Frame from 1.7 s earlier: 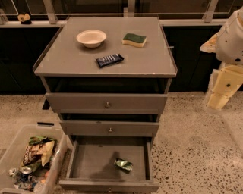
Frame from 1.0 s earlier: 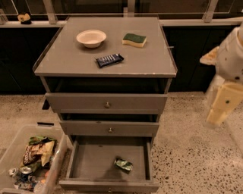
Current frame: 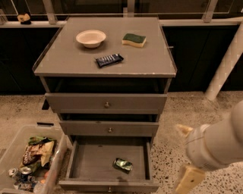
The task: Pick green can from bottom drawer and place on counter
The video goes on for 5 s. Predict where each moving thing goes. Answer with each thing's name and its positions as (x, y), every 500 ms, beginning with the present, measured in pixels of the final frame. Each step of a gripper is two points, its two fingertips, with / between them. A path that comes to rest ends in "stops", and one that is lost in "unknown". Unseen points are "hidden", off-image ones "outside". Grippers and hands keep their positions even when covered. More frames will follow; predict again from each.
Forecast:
robot gripper: (177, 126)/(176, 192) (172, 142)/(171, 192) (168, 158)/(167, 192) (165, 168)/(164, 192) (154, 166)/(157, 192) (137, 165)/(144, 192) (130, 165)/(138, 192) (131, 161)/(136, 192) (131, 154)/(133, 189) (131, 148)/(131, 181) (131, 142)/(128, 174)

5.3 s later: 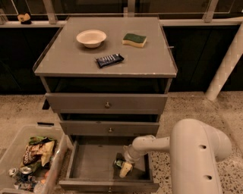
robot gripper: (124, 147)/(121, 177) (124, 148)/(121, 177) (121, 151)/(119, 180) (119, 149)/(118, 178) (118, 145)/(117, 172) (121, 146)/(119, 174) (123, 147)/(120, 175) (124, 150)/(121, 176) (124, 153)/(121, 174) (123, 156)/(120, 171) (123, 156)/(120, 170)

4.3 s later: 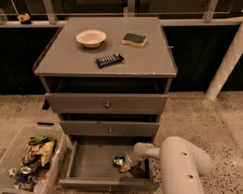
green can: (122, 163) (122, 163) (122, 163) (122, 163) (126, 154) (122, 145) (122, 143) (122, 143) hidden hidden hidden
robot gripper: (123, 156)/(120, 171) (123, 156)/(120, 170) (123, 156)/(120, 170) (122, 157)/(120, 170) (127, 148)/(125, 161) (123, 138)/(123, 151) (122, 135)/(122, 149) (121, 134)/(121, 149) (118, 133)/(118, 148) (119, 134)/(119, 150) (123, 136)/(123, 153)

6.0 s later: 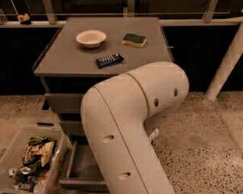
green can: hidden hidden hidden hidden hidden (157, 170) (154, 146) (151, 122) (144, 119) (131, 109) (118, 99)
robot gripper: (126, 143)/(125, 160) (129, 149)/(129, 166) (133, 155)/(132, 172) (146, 163)/(144, 180) (155, 164)/(153, 184) (158, 161)/(156, 181) (156, 136)/(153, 156) (152, 114)/(150, 132) (146, 110)/(143, 128) (133, 100)/(131, 118) (120, 90)/(119, 108)

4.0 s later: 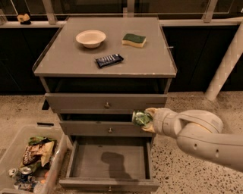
green can: (144, 119) (131, 109) (118, 99) (109, 92) (108, 88) (108, 90) (108, 103) (108, 88) (107, 83) (112, 70) (116, 60)
robot gripper: (146, 110)/(143, 128) (133, 100)/(131, 118) (120, 90)/(119, 108) (111, 82)/(111, 100) (110, 78)/(110, 97) (110, 80)/(110, 99) (111, 93)/(111, 114) (111, 76)/(112, 101) (111, 71)/(112, 97) (115, 59)/(116, 84) (119, 49)/(118, 72)

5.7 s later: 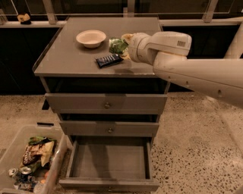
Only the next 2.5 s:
green can: (120, 46) (122, 52) (128, 57) (127, 59) stops
robot gripper: (123, 36)/(121, 56) (124, 43)/(123, 63) (130, 48)/(128, 67) (129, 49)/(127, 68) (129, 49)/(127, 68) (132, 36)/(127, 68)

